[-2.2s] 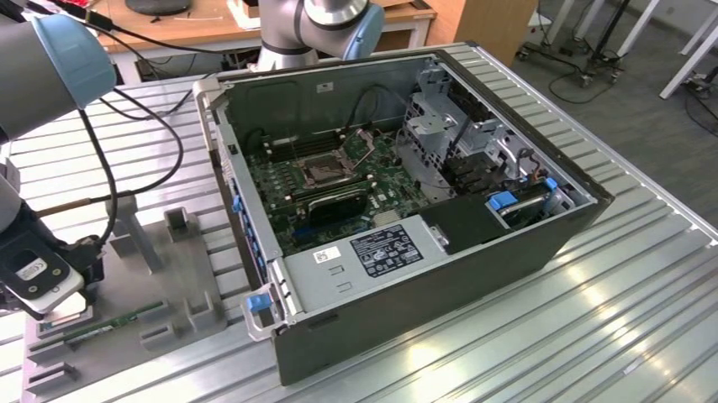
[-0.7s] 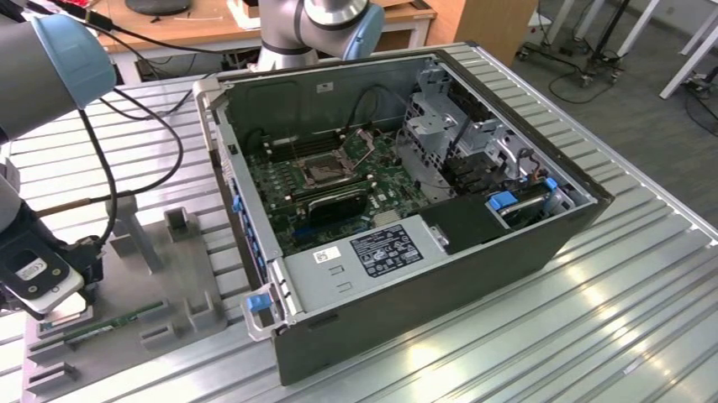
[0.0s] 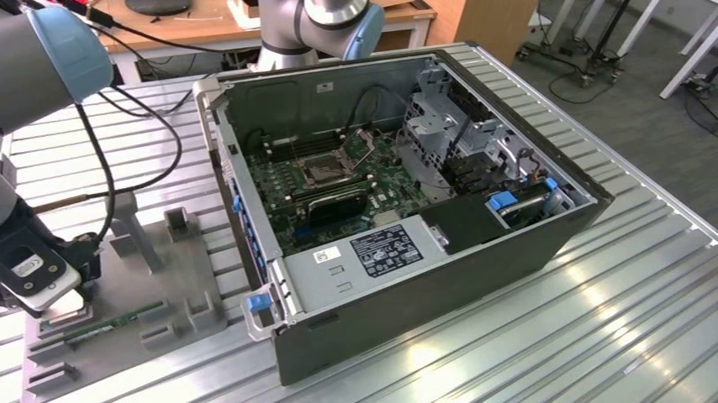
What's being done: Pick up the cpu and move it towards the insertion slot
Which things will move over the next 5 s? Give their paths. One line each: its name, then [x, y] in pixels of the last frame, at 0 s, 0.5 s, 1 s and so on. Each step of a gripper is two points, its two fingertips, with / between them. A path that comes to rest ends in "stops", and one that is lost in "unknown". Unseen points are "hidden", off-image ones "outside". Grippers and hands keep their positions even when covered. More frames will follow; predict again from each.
square silver CPU chip: [62, 318] [58, 314] [55, 312] [54, 310] [52, 308] [51, 307] [51, 306] stops
gripper: [142, 339]/[105, 354] [140, 336]/[102, 351] [138, 334]/[100, 348] [137, 332]/[98, 346] [137, 331]/[98, 346] [136, 331]/[97, 345] stops

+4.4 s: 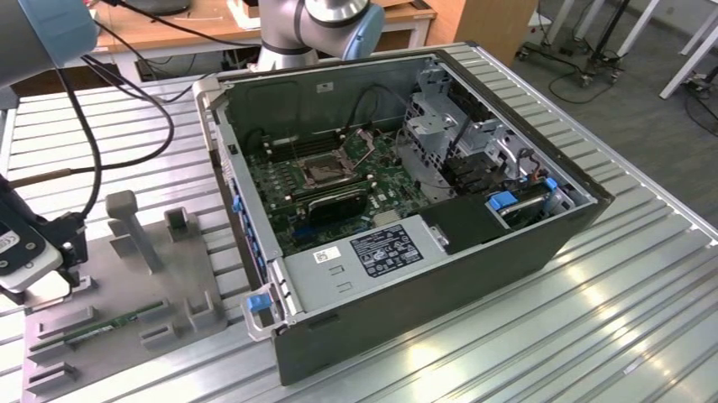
square silver CPU chip: [48, 302] [48, 302] [47, 301] [46, 300] [44, 299] [43, 299] [42, 298] [39, 297] [37, 296] stops

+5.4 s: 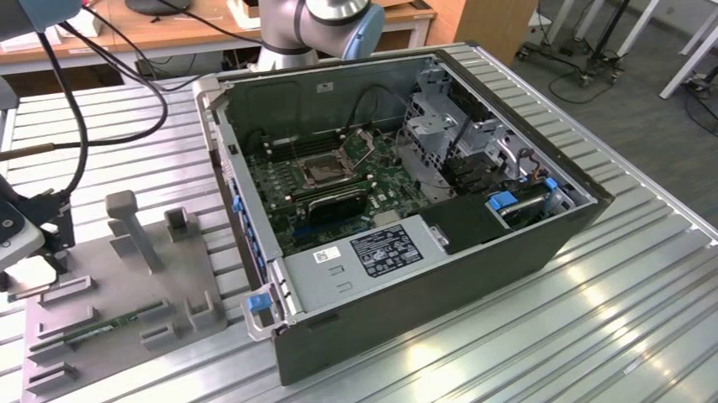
square silver CPU chip: [30, 291] [30, 291] [29, 291] [27, 289] [25, 288] [22, 286] [20, 285] [19, 283] stops

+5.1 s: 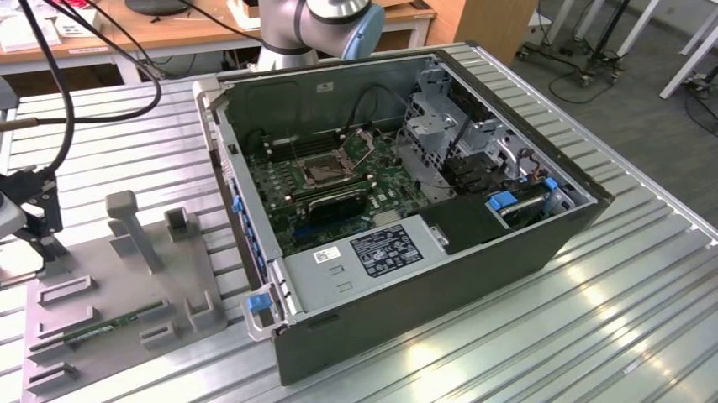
square silver CPU chip: [15, 280] [14, 279] [13, 278] [13, 277] [11, 275] [10, 274] [9, 273] [7, 271] stops

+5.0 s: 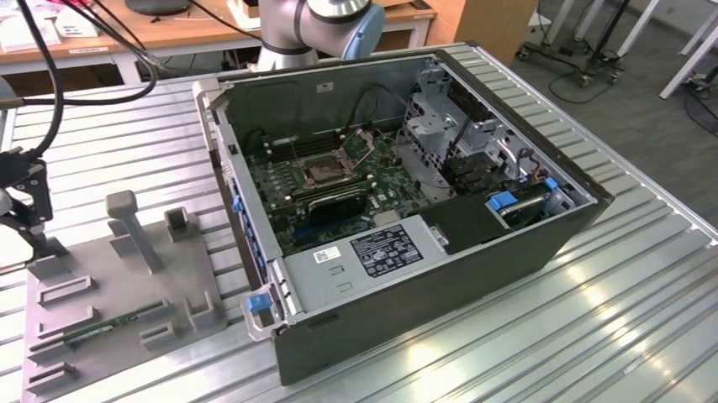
gripper: [113, 298]/[68, 313] [111, 295]/[66, 311] [109, 292]/[62, 307] [107, 288]/[59, 304] [104, 284]/[55, 300] [101, 280]/[52, 296] [100, 279]/[51, 295] [100, 278]/[50, 294] stops

